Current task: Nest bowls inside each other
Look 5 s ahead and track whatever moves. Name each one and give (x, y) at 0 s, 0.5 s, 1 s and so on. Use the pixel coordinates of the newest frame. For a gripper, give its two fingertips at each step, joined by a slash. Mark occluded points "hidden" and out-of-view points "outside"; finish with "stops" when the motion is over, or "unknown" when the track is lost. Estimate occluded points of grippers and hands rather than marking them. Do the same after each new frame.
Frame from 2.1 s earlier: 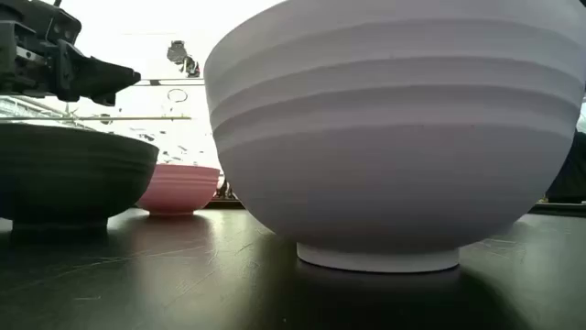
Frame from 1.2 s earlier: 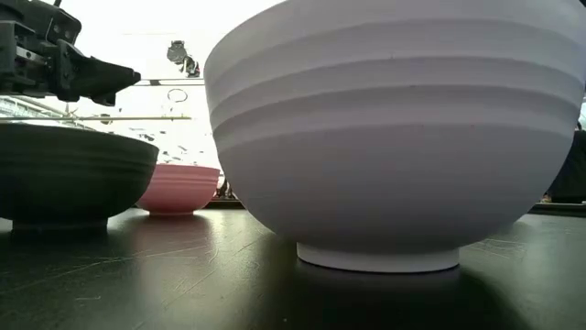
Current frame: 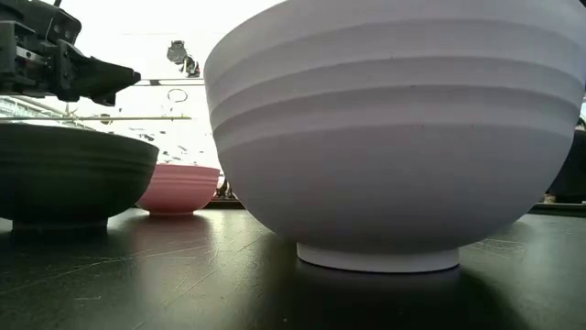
black robot gripper: (139, 75)/(138, 79) (139, 75)/(138, 79) (139, 75)/(138, 79) (139, 75)/(138, 79) (139, 75)/(138, 79) (136, 58)/(138, 62) (132, 36)/(137, 42) (125, 14)/(133, 19) (129, 0)/(137, 1) (145, 0)/(150, 2) (148, 0)/(153, 1)

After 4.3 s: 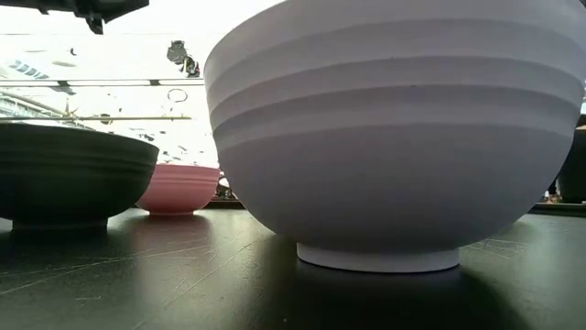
black robot gripper: (144, 0)/(149, 2) (147, 0)/(152, 1) (149, 0)/(154, 0) (155, 1)/(159, 5) (165, 5)/(168, 16) (166, 6)/(169, 19) (165, 6)/(169, 19) (157, 4)/(162, 15) (124, 0)/(133, 0) (106, 1)/(123, 7) (109, 6)/(129, 25)

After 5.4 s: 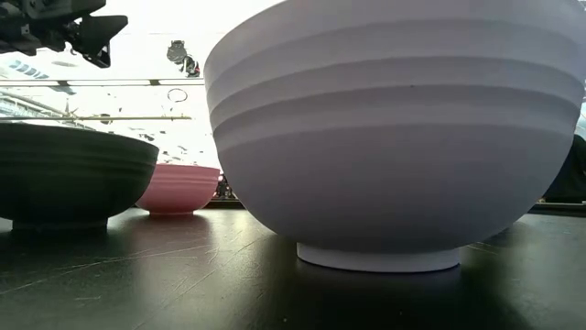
black robot gripper: (105, 1)/(127, 20) (105, 1)/(127, 20) (104, 3)/(126, 22) (104, 4)/(126, 23) (104, 5)/(126, 24) (104, 6)/(126, 26) (104, 8)/(126, 28) (104, 10)/(126, 30) stops

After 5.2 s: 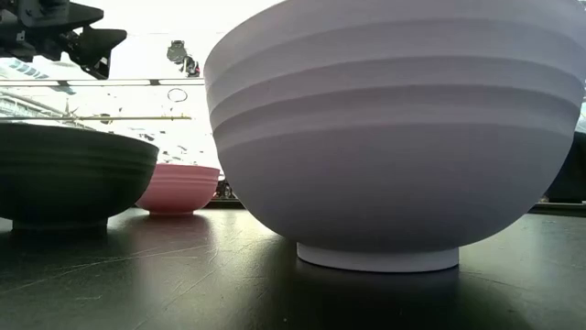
black robot gripper: (103, 14)/(126, 34) (103, 16)/(126, 36) (103, 21)/(125, 40) (103, 21)/(125, 40) (103, 23)/(125, 42) stops

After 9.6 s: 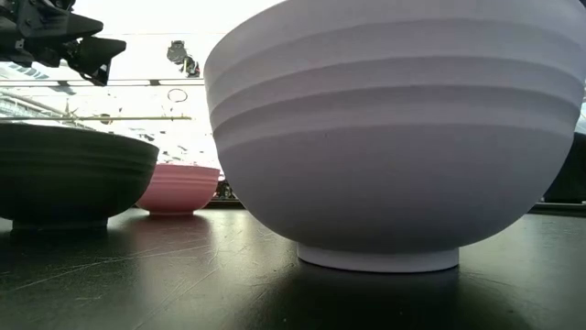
black robot gripper: (103, 27)/(125, 45) (115, 24)/(135, 42) (128, 22)/(144, 38) (141, 20)/(154, 35) (158, 56)/(168, 62) (175, 93)/(182, 89) (176, 120)/(183, 113) (162, 139)/(170, 132) (152, 153)/(162, 147) (149, 162)/(160, 157) (151, 167)/(162, 163)

